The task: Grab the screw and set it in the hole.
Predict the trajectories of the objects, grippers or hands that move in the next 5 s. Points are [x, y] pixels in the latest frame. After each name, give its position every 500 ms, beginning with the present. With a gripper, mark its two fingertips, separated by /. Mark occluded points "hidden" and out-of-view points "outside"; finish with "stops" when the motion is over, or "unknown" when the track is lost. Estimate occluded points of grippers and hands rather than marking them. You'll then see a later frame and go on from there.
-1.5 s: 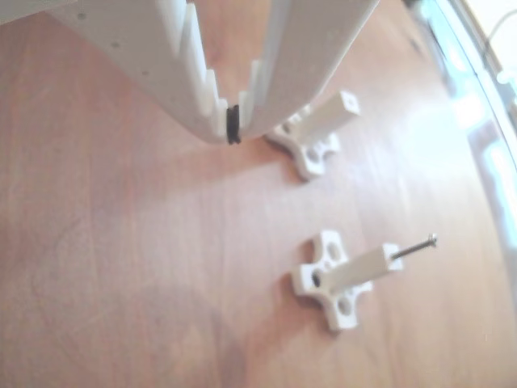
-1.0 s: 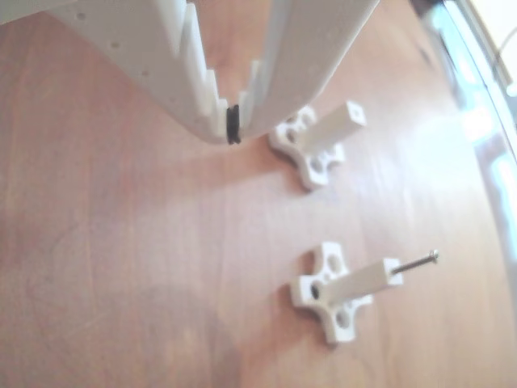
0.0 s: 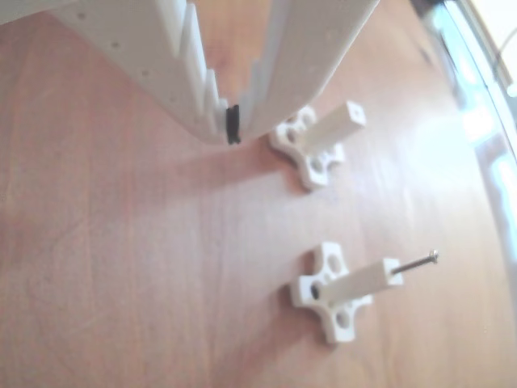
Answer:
silver screw: [416, 263] [399, 254] [382, 246] [356, 241] [303, 231] [288, 188] [273, 189] [275, 183] [256, 179] [265, 168] [262, 161]
white gripper: [230, 139]/[238, 139] [230, 140]/[238, 140] [230, 141]/[238, 141] [230, 143]/[238, 143] [230, 143]/[238, 143] [231, 141]/[278, 143] [232, 143]/[289, 145] stops

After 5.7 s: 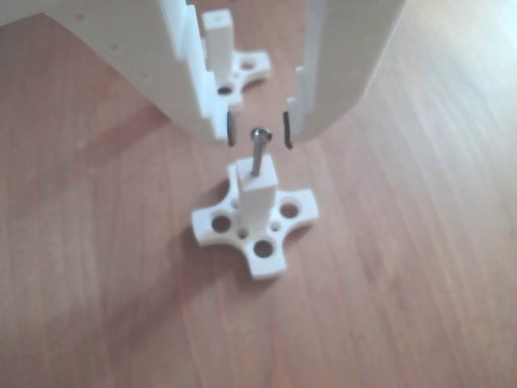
silver screw: [258, 151] [252, 148] [251, 142] [249, 136] [243, 137] stops
white gripper: [232, 141]/[289, 143] [232, 141]/[289, 144] [232, 141]/[289, 144] [232, 141]/[284, 143] [232, 141]/[272, 143] [232, 142]/[260, 142] [232, 142]/[246, 142] stops

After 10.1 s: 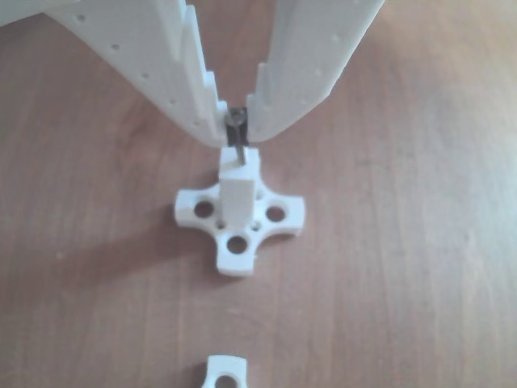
silver screw: [239, 137] [239, 137] [239, 137] [239, 136] [239, 137] [239, 136] [239, 136] [240, 134] [242, 127] [249, 89] [270, 110]
white gripper: [232, 141]/[246, 141] [232, 141]/[246, 141] [232, 141]/[246, 141] [232, 141]/[246, 141] [232, 141]/[246, 141] [232, 142]/[246, 141] [232, 142]/[246, 141] [232, 141]/[248, 141] [231, 141]/[291, 143] [231, 141]/[319, 144] [231, 141]/[273, 141]

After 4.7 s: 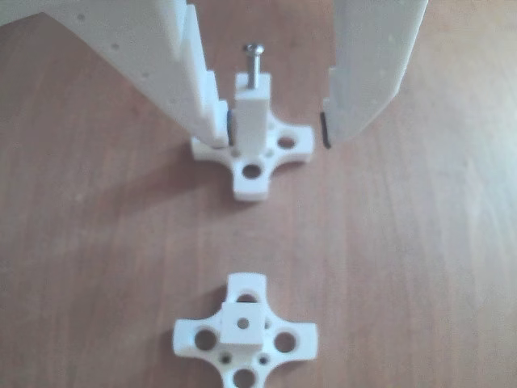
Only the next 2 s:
silver screw: [254, 65] [281, 139] [314, 114] [348, 89] [368, 74]
white gripper: [231, 141]/[327, 144] [230, 141]/[238, 140] stops

